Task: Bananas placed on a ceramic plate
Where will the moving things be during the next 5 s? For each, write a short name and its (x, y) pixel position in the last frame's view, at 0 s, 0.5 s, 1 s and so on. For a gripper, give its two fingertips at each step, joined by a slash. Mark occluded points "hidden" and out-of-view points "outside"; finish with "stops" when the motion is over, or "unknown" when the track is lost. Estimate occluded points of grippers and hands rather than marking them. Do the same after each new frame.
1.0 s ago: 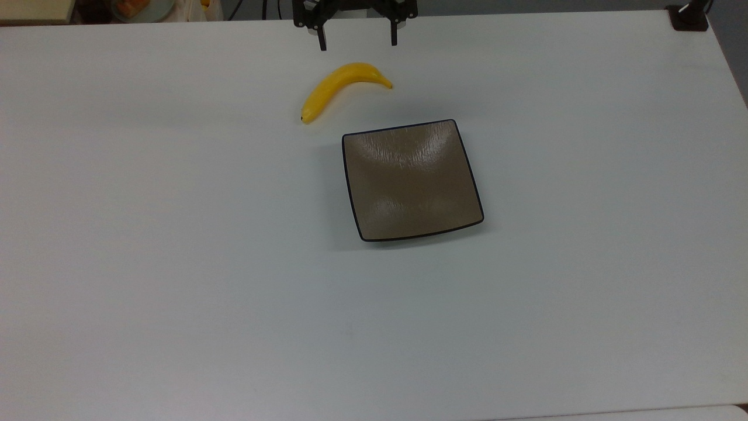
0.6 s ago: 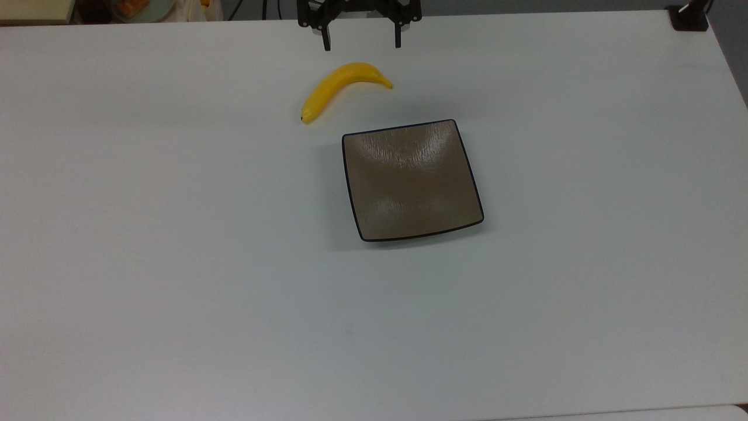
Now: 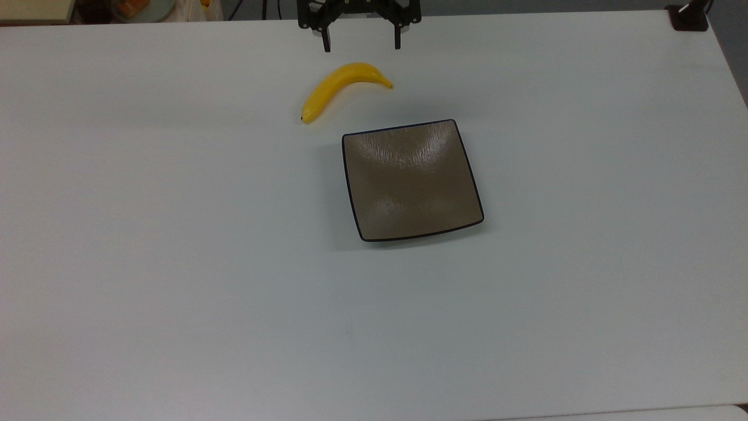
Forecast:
yellow banana: (340, 82) (340, 82) (340, 82) (340, 82) (340, 82) (340, 82) (340, 82) (338, 81) (334, 78) (336, 71) (348, 61)
gripper: (331, 48)/(394, 45) (318, 47)/(379, 46) (313, 13)/(367, 14) (304, 16)/(356, 19) (295, 34)/(342, 47) (300, 57)/(343, 73) (301, 72)/(341, 89) (306, 78)/(338, 92) (315, 84)/(329, 90) (314, 83)/(329, 89) (326, 71)/(342, 76)

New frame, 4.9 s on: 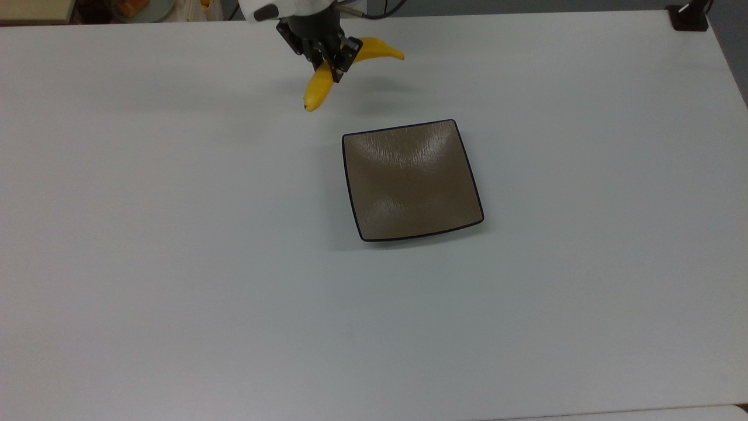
yellow banana: (341, 61) (371, 63) (382, 97) (383, 152) (391, 175) (396, 185) stops
gripper: (321, 72)/(337, 78) (353, 74)/(372, 73) (365, 118)/(382, 112) (363, 175)/(380, 171) (373, 196)/(389, 192) (369, 202)/(399, 196) (360, 195)/(412, 183) (311, 112)/(368, 95) (256, 5)/outside (296, 9)/(360, 3) (323, 57)/(387, 49)

